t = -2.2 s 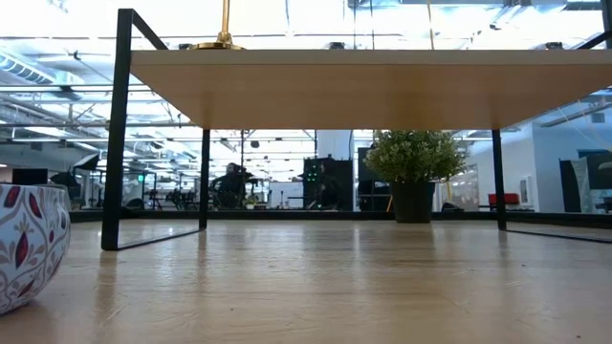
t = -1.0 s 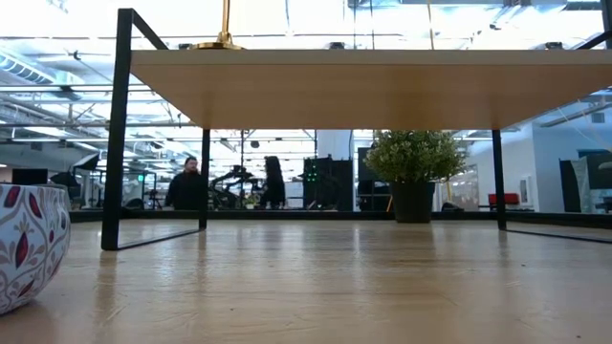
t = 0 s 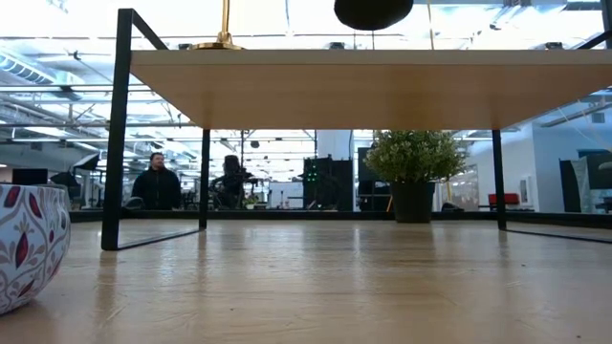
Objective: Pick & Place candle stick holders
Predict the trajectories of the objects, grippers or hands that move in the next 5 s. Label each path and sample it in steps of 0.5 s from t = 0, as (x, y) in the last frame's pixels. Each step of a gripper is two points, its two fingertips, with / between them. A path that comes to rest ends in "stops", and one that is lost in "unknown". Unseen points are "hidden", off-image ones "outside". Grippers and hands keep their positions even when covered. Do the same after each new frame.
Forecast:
black candlestick holder: (373, 9) (376, 19) (379, 29) (375, 27) (377, 28) (381, 30) stops

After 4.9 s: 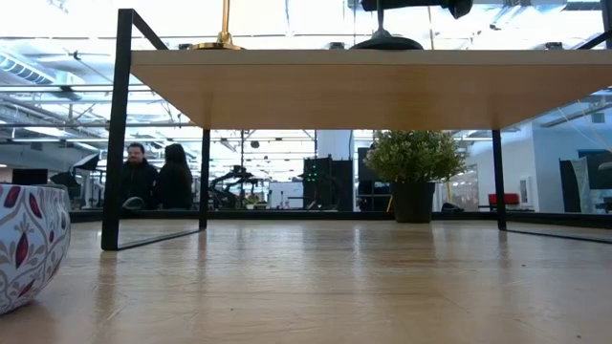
black candlestick holder: (383, 32) (390, 31) (393, 32) (393, 32) (393, 32) (393, 32) (393, 32) (380, 31) (366, 30) (357, 30) (356, 30)
gold candlestick holder: (222, 33) (222, 33) (222, 33) (222, 33) (222, 33) (222, 33) (222, 33) (212, 33) (202, 33) (196, 32) (196, 32)
wooden shelf with black metal legs: (368, 94) (368, 94) (368, 94) (368, 94) (368, 94) (368, 94) (368, 94) (362, 93) (356, 91) stops
right gripper: (365, 4)/(375, 7) outside outside outside (431, 29)/(439, 32) (437, 44)/(445, 48) (436, 36)/(445, 41) (417, 37)/(426, 41) (397, 38)/(407, 42) (385, 39)/(395, 42) outside

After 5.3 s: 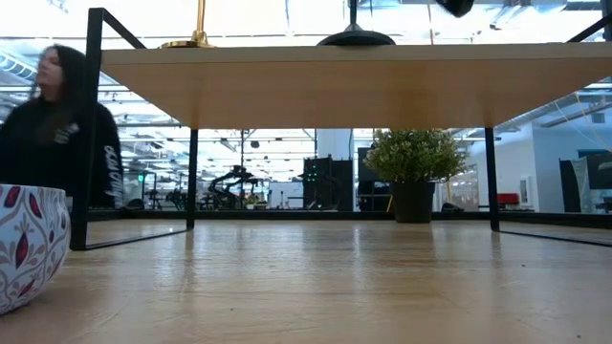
right gripper: outside outside (369, 2)/(377, 7) (356, 8)/(363, 14) (355, 15)/(362, 20) (359, 24)/(367, 28) (361, 26)/(369, 31) (364, 27)/(371, 32) (367, 30)/(375, 34) outside outside

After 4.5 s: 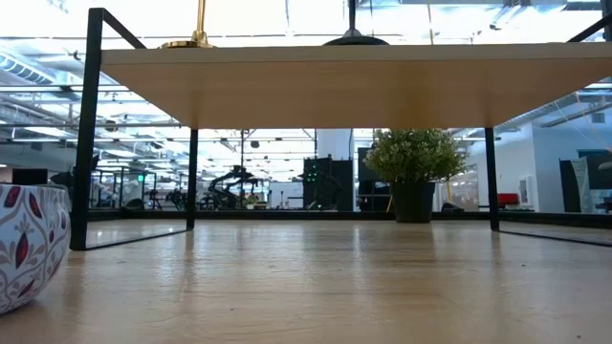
left gripper: outside outside outside outside outside outside outside outside outside (13, 100)/(0, 94) (10, 170)/(1, 164)

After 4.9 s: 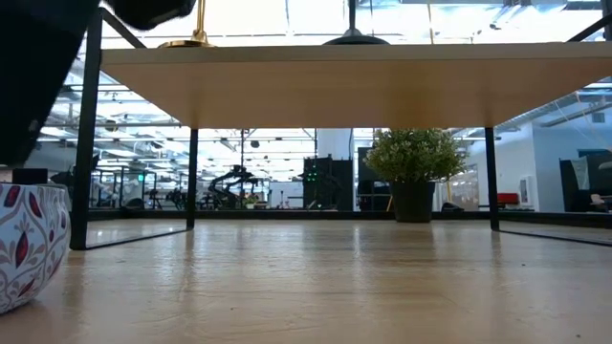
white bowl with red floral pattern: (23, 246) (25, 246) (28, 247) (23, 114) (255, 131) (441, 207) (489, 213) stops
left gripper: (11, 163)/(0, 158) (7, 195)/(4, 188) (2, 226)/(8, 219) outside outside outside outside outside outside outside outside

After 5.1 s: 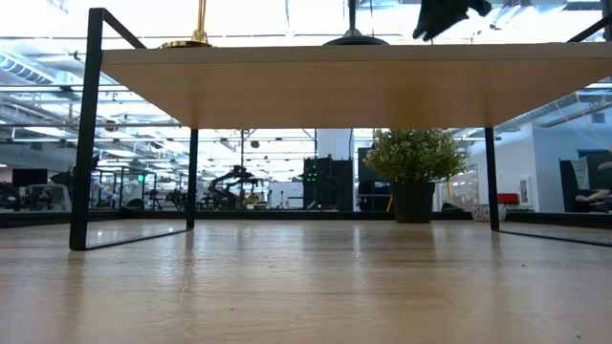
right gripper: (414, 37)/(426, 40) (443, 71)/(457, 72) (459, 100)/(473, 100) (461, 124)/(473, 124) (469, 142)/(478, 140) (471, 144)/(475, 142) (472, 153)/(477, 152) (481, 158)/(485, 157) (495, 160)/(499, 159) (503, 153)/(507, 152) (511, 146)/(514, 145)

